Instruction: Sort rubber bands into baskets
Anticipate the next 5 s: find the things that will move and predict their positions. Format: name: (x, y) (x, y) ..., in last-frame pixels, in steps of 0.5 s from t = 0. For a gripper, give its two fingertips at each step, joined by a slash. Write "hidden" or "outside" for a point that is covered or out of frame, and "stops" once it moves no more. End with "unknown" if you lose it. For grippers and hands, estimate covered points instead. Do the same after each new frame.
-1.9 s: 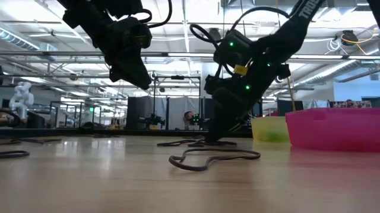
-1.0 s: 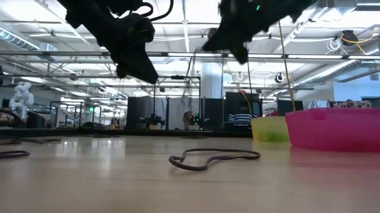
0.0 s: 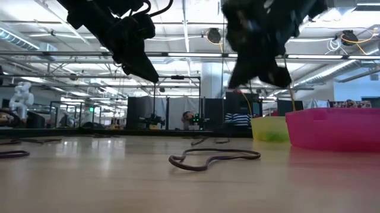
dark rubber band: (227, 112) (201, 100) (189, 41) (219, 78) (251, 129) (228, 89) (182, 33) (177, 22) (174, 16) (175, 23) (177, 28)
dark rubber band: (209, 137) (203, 136) (172, 73) (198, 100) (230, 145) (207, 117) (172, 73) (159, 55) (150, 42) (159, 48) (167, 54)
robot's left gripper: (157, 82)/(157, 78) (158, 81)/(158, 77) (157, 81)/(157, 76) (157, 81)/(157, 77) (157, 81)/(157, 77) (158, 81)/(157, 77) (156, 82)/(156, 78) (162, 74)/(160, 69) (163, 67)/(158, 58) (161, 72)/(156, 62) (166, 71)/(162, 63)
robot's right gripper: (229, 84)/(229, 84) (213, 104)/(213, 104) (172, 37)/(172, 37) (220, 69)/(220, 69) (239, 117)/(239, 117) (226, 91)/(226, 91) outside outside (167, 8)/(167, 8) (171, 16)/(171, 16) (171, 17)/(171, 17)

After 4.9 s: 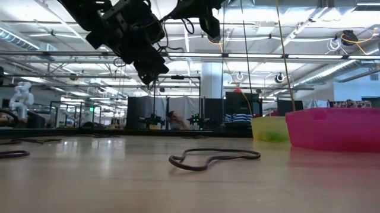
dark rubber band: (177, 28) (180, 24) (193, 13) (295, 17) hidden hidden hidden hidden hidden hidden hidden
dark rubber band: (166, 53) (171, 58) hidden (164, 104) (174, 119) (191, 144) stops
robot's left gripper: (166, 71)/(162, 62) (165, 80)/(164, 78) (165, 94)/(165, 93) (161, 112)/(161, 112) (176, 101)/(176, 98) (188, 90)/(188, 82) (204, 61)/(207, 45) (186, 40)/(191, 23) (127, 64)/(132, 53) (7, 71)/outside outside
robot's right gripper: (171, 17)/(171, 17) (177, 11)/(177, 11) (200, 5)/(200, 5) outside outside outside outside outside outside outside outside/(244, 4)

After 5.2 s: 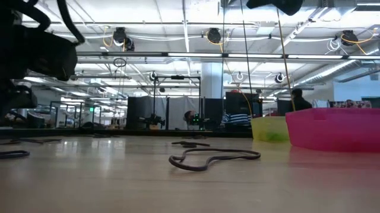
dark rubber band: hidden hidden hidden hidden hidden (128, 5) hidden (143, 5) hidden hidden hidden
robot's left gripper: outside outside outside outside outside outside outside outside outside (164, 12)/outside (180, 20)/(180, 1)
robot's right gripper: outside/(247, 6) outside/(254, 12) outside/(253, 12) outside outside outside outside outside outside outside outside

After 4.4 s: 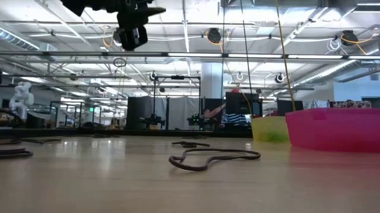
dark rubber band: (106, 136) (106, 136) (106, 136) (106, 136) (106, 136) (106, 136) (106, 136) (106, 136) (106, 136) (112, 135) (120, 134)
robot's left gripper: (163, 8)/outside (178, 21)/(178, 2) (182, 23)/(182, 6) (182, 26)/(183, 9) (182, 26)/(183, 9) (179, 31)/(180, 14) (134, 84)/(137, 73) (115, 111)/(119, 109) (104, 130)/(109, 131) (110, 139)/(114, 141) (118, 137)/(119, 137)
robot's right gripper: outside outside outside outside outside outside outside outside/(301, 9) (236, 42)/(238, 47) (229, 53)/(230, 57) (228, 51)/(230, 55)

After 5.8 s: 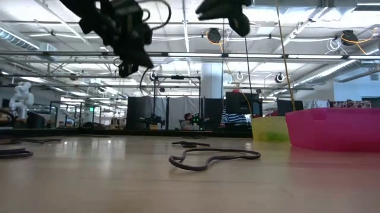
dark rubber band: (147, 82) (145, 57) (160, 50) (184, 53) (167, 33) hidden hidden hidden hidden hidden hidden
robot's left gripper: (152, 69)/(152, 69) (166, 22)/(166, 22) (165, 21)/(165, 21) (167, 27)/(166, 21) (164, 51)/(163, 43) (168, 58)/(168, 51) (173, 64)/(173, 57) (173, 64)/(173, 57) (172, 64)/(173, 57) (170, 67)/(170, 60) (168, 69)/(169, 62)
robot's right gripper: (198, 17)/(200, 21) (171, 4)/(177, 22) (160, 20)/(172, 46) (166, 27)/(166, 28) outside outside outside outside outside outside outside

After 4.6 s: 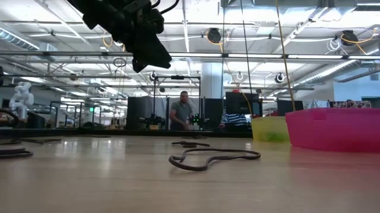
dark rubber band: (195, 137) (195, 137) (195, 137) (195, 137) (195, 137) (195, 137) (195, 137) (195, 137) (195, 137) (195, 137) (198, 114)
robot's left gripper: (170, 67)/(170, 60) (167, 70)/(167, 63) (162, 74)/(162, 68) (130, 94)/(131, 88) (109, 94)/(111, 89) (112, 89)/(116, 84) (119, 89)/(123, 84) (118, 87)/(122, 82) stops
robot's right gripper: outside outside outside (221, 71)/(225, 75) (195, 105)/(199, 108) (197, 127)/(201, 129) (196, 134)/(200, 136) (197, 137)/(197, 137) (196, 125)/(197, 125) (191, 140)/(201, 142) (197, 129)/(197, 130)

